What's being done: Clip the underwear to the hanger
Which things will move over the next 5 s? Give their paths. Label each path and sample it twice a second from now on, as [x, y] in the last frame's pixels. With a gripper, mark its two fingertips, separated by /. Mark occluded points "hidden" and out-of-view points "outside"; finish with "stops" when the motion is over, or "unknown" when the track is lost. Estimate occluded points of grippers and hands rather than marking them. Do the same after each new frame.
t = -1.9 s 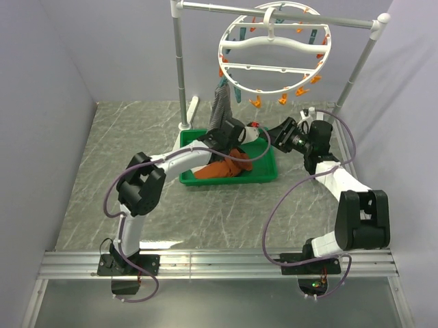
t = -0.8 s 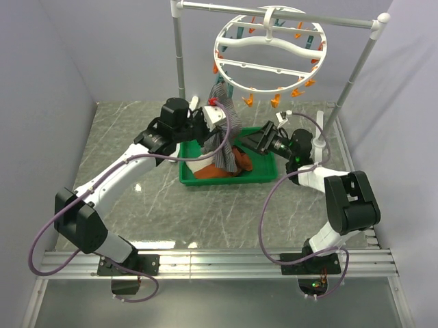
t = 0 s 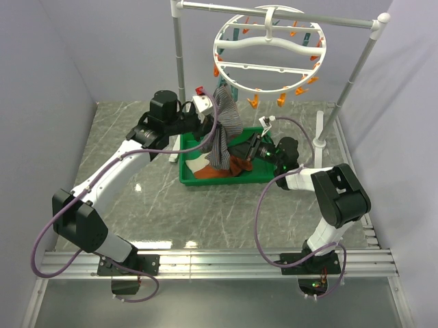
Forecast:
grey striped underwear: [221, 128] [219, 128] [222, 131] [220, 131] [219, 128] [218, 127] [219, 130] [220, 131] [220, 131] [226, 129] [230, 127]
robot's left gripper: [221, 125]/[221, 125] [215, 126]/[215, 126] [220, 125]/[220, 125] [222, 121]/[222, 121] [220, 121]/[220, 121] [218, 125]/[218, 125] [219, 127]/[219, 127] [219, 128]/[219, 128] [219, 128]/[219, 129] [207, 125]/[213, 137] [224, 153]/[229, 174]
robot's right gripper: [225, 149]/[226, 149] [232, 145]/[233, 144] [228, 150]/[232, 147] [220, 153]/[221, 153] [229, 151]/[229, 151] [239, 151]/[240, 148] [230, 142]/[231, 139] [225, 141]/[229, 137] [226, 140]/[226, 140] [234, 136]/[234, 136] [237, 141]/[237, 141]

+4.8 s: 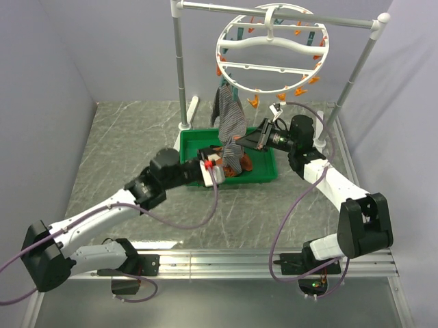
robot's left gripper: [222, 150]/[227, 170] [229, 150]/[236, 166] [230, 149]/[237, 164] [233, 149]/[234, 152] [233, 153]/[233, 153] [232, 156]/[233, 160] [231, 157]/[238, 170] [233, 150]/[236, 153] [233, 158]/[233, 158] [231, 166]/[231, 166] [227, 158]/[227, 158]
robot's right gripper: [236, 141]/[236, 141] [236, 141]/[236, 141] [236, 141]/[236, 141] [236, 143]/[236, 143] [245, 122]/[247, 131] [250, 132]/[251, 134] [240, 138]/[240, 138] [237, 138]/[237, 138] [251, 127]/[256, 134] [236, 129]/[247, 137] [230, 140]/[241, 147]

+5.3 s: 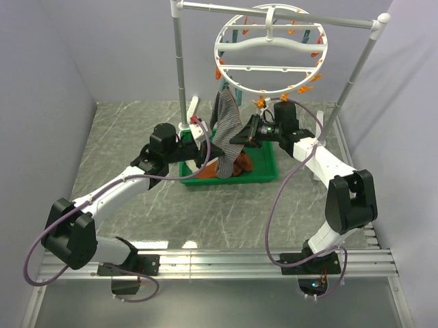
grey striped underwear: [227, 133] [227, 131] [228, 129] [228, 128] [229, 124] [221, 126] [218, 127] [219, 126] [219, 126] [224, 129] [226, 130]
robot's left gripper: [224, 152]/[224, 152] [210, 140]/[218, 155] [224, 162]/[229, 182] [235, 155]/[236, 168] [235, 145]/[237, 152] [214, 131]/[214, 131] [205, 131]/[205, 131] [203, 137]/[205, 136] [191, 138]/[195, 133] [178, 120]/[188, 130] [236, 133]/[247, 154]
robot's right gripper: [230, 142]/[230, 142] [228, 135]/[228, 135] [229, 136]/[229, 136] [230, 138]/[230, 138] [231, 140]/[231, 140] [233, 125]/[237, 136] [243, 123]/[250, 137] [249, 135]/[260, 142] [255, 153]/[269, 156] [265, 159]/[280, 158] [274, 144]/[290, 138]

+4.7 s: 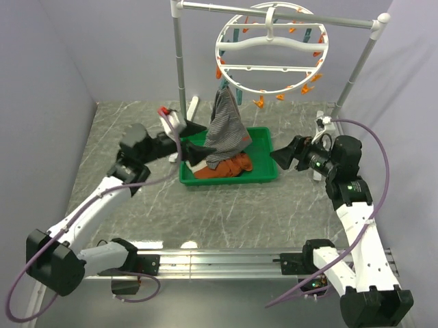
robot's left gripper: [206, 128]/[216, 148] [246, 129]/[257, 146] [250, 106]/[262, 119] [245, 103]/[256, 112] [250, 101]/[256, 106] [254, 104]/[256, 106] [254, 106]/[256, 109] [252, 106]/[257, 113] [244, 111]/[252, 121] [242, 110]/[252, 122] [239, 108]/[245, 114]
robot's right gripper: [271, 153]/[287, 151] [274, 135]/[289, 128] [271, 121]/[284, 114] [260, 119]/[273, 110] [250, 116]/[263, 109] [248, 106]/[263, 101] [247, 105]/[260, 101] [254, 97]/[254, 97] [252, 98]/[252, 98] [255, 103]/[256, 102] [244, 95]/[245, 94]

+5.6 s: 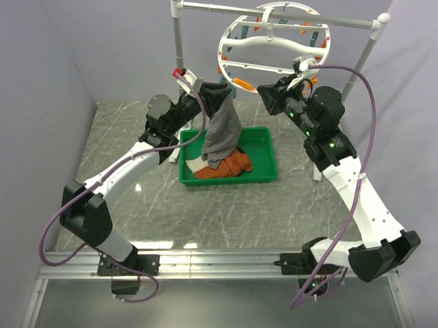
robot's left gripper: [227, 85]/[231, 88] [242, 73]/[246, 77] [229, 79]/[232, 82] [231, 86]/[234, 88] [248, 66]/[251, 68] [225, 86]/[228, 89] [239, 95]/[242, 97] [249, 77]/[252, 80] [254, 68]/[261, 73] [231, 62]/[241, 74] [231, 113]/[242, 131]
robot's right gripper: [258, 87]/[259, 87] [264, 87]/[264, 86] [267, 87]/[267, 87] [267, 89]/[268, 89] [267, 90]/[268, 90] [267, 90]/[268, 90] [266, 91]/[267, 91] [266, 91]/[267, 91] [265, 92]/[267, 91] [265, 92]/[268, 91] [259, 97]/[268, 94]

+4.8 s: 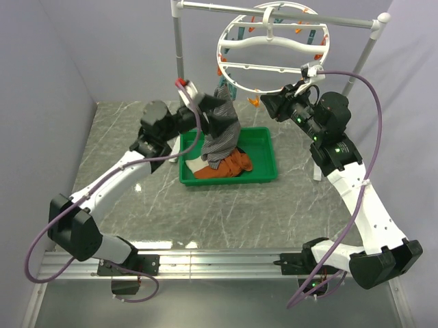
robot's left gripper: [226, 101]/[237, 118] [236, 106]/[250, 127] [246, 101]/[259, 119] [255, 99]/[263, 108] [259, 105]/[261, 107] [259, 105]/[261, 108] [259, 106]/[261, 108] [260, 108]/[262, 110] [252, 106]/[259, 117] [234, 126]/[239, 144] [245, 140]/[244, 159]
robot's right gripper: [262, 95]/[267, 94] [258, 102]/[277, 95] [271, 108]/[289, 102] [269, 115]/[287, 110] [252, 122]/[265, 112] [247, 107]/[261, 99] [246, 102]/[260, 95] [250, 102]/[257, 99] [253, 97]/[255, 96] stops

